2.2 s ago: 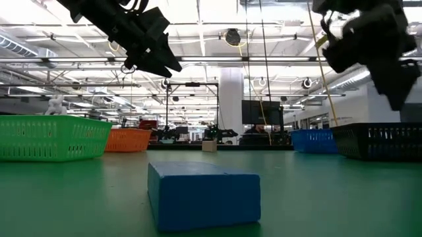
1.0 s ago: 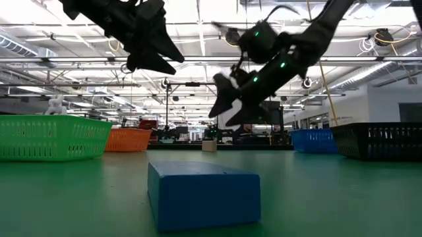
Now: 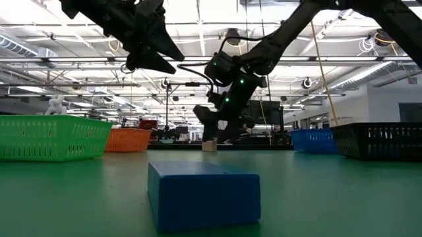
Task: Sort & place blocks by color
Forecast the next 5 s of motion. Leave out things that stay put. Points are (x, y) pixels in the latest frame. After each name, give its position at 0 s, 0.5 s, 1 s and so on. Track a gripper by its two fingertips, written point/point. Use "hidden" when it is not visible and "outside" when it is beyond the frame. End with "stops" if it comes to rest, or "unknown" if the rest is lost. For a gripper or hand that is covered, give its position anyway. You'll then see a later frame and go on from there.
small wooden block: (209, 145) (209, 145) (219, 130) (277, 104) (323, 110) hidden hidden hidden hidden hidden hidden
robot's left gripper: (176, 72)/(184, 60) (176, 72)/(183, 60) (176, 73)/(183, 61) (174, 74)/(182, 63) (174, 71)/(180, 57) (154, 58)/(148, 26) outside outside outside outside (30, 104)/outside
robot's right gripper: (203, 141)/(219, 142) (211, 152)/(217, 153) (222, 132)/(224, 132) (284, 91)/(285, 92) (345, 117)/(347, 116) (335, 117)/(343, 115) (299, 87)/(310, 94) (318, 88)/(329, 97) (380, 116)/(391, 113) (384, 129)/(391, 123) (394, 138)/(398, 133)

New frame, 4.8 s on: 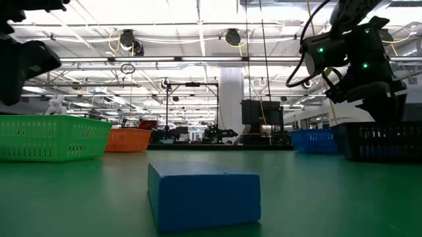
small wooden block: hidden hidden hidden hidden hidden (323, 113) (309, 117) (309, 123) hidden hidden hidden
robot's left gripper: (5, 102)/outside (56, 107)/(7, 87) (70, 108)/(27, 92) (79, 109)/(40, 95) (83, 108)/(47, 95) (92, 107)/(61, 93) (103, 101)/(74, 86) (97, 103)/(74, 83) outside outside outside
robot's right gripper: (394, 137)/(399, 132) (388, 138)/(391, 133) (387, 148)/(390, 142) (400, 163)/(398, 158) outside (369, 129)/(371, 129) (301, 113)/(306, 114) (306, 118)/(315, 116) (302, 117)/(315, 118) (301, 115)/(313, 118) (296, 113)/(308, 116)

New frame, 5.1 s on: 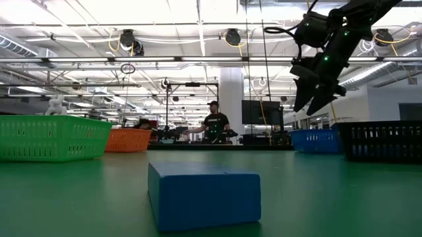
green arch block: hidden hidden hidden (69, 58) (72, 91) (80, 111) hidden hidden hidden hidden hidden
robot's left gripper: outside outside outside (84, 70)/(80, 63) (67, 96)/(69, 95) (66, 97)/(71, 94) (97, 67)/(94, 54) outside (110, 32)/(91, 17) (156, 55)/(124, 30) (190, 105)/(155, 93)
robot's right gripper: (294, 111)/(306, 115) (284, 105)/(297, 109) (280, 101)/(292, 106) (280, 101)/(292, 106) (280, 101)/(292, 106) (280, 101)/(292, 106) (280, 101)/(292, 106) (275, 96)/(288, 103) (259, 77)/(272, 93) stops

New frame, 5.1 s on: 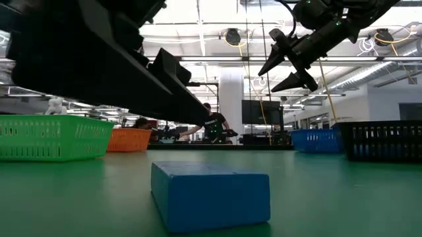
blue rectangular block: (210, 196) (210, 196) (208, 199) (228, 195) (274, 143) (289, 77) (276, 70) (264, 64) (261, 56) (264, 52) (271, 63)
robot's left gripper: (196, 113)/(154, 98) (205, 112)/(92, 119) (236, 163)/(121, 181) (195, 206)/(140, 216) (213, 182)/(191, 178) (262, 64)/(263, 50) (237, 75)/(245, 74) (238, 65)/(246, 65) (244, 55)/(252, 55) (245, 55)/(253, 55) (242, 55)/(258, 52)
robot's right gripper: (258, 75)/(270, 90) (258, 75)/(270, 90) (258, 75)/(270, 90) (258, 75)/(270, 90) (258, 75)/(270, 90) (258, 75)/(270, 90) (256, 70)/(267, 89) (254, 56)/(263, 83) (255, 36)/(259, 68) (256, 47)/(258, 59) (259, 60)/(260, 64)

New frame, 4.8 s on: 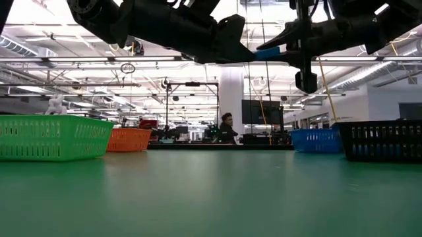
blue rectangular block: (264, 54) (280, 78) (341, 97) (371, 105) hidden hidden hidden hidden hidden hidden hidden
robot's left gripper: (245, 56)/(253, 55) (240, 56)/(261, 50) (241, 53)/(262, 47) (241, 52)/(261, 50) (241, 43)/(259, 38) (208, 15)/(216, 4) (137, 5)/outside (115, 17)/outside (109, 37)/(101, 21) (107, 57)/(99, 43) (107, 57)/(99, 45)
robot's right gripper: (257, 51)/(257, 55) (274, 75)/(275, 78) (333, 95)/(334, 98) (365, 103)/(368, 109) (363, 91)/(371, 115) (348, 70)/(348, 98) (310, 58)/(307, 76) (303, 53)/(297, 73) (307, 61)/(300, 80) (310, 67)/(303, 83) (311, 66)/(303, 84)

